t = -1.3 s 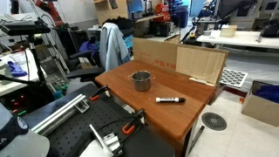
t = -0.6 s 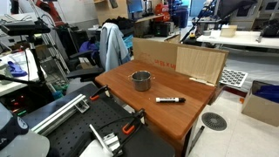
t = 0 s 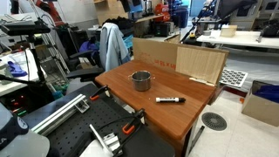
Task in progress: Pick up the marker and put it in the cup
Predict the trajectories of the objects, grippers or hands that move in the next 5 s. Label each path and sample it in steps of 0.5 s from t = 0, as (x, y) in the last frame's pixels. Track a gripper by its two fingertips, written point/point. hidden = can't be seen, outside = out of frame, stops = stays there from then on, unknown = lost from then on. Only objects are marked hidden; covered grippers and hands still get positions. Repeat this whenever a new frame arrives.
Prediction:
black and white marker: (170, 100) (170, 100) (170, 100) (170, 100) (170, 100) (170, 100) (170, 100) (170, 98) (170, 96) (169, 91) (169, 71)
gripper: (138, 5)/(129, 11) (163, 32)/(155, 28) (173, 63)/(168, 52) (181, 91)/(177, 75) (188, 111)/(184, 94) (191, 109)/(189, 94) (185, 109)/(185, 94) (177, 107)/(178, 94) (178, 100)/(178, 95) (178, 95)/(178, 92) (179, 73)/(178, 70)

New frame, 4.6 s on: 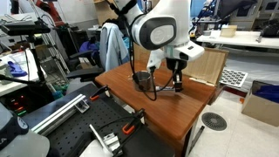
black and white marker: (169, 89) (169, 68) (162, 61) (150, 64) (147, 67) (145, 70) (143, 73) (143, 74) (144, 76) stops
gripper: (178, 92)/(177, 89) (179, 68)/(178, 66) (171, 60)/(170, 58) (159, 62)/(158, 61) (156, 64)/(154, 62) (152, 65)/(151, 64) (152, 69)/(151, 68) (153, 74)/(151, 72) (154, 77)/(149, 72) (158, 65)/(153, 60) (157, 55)/(152, 49)

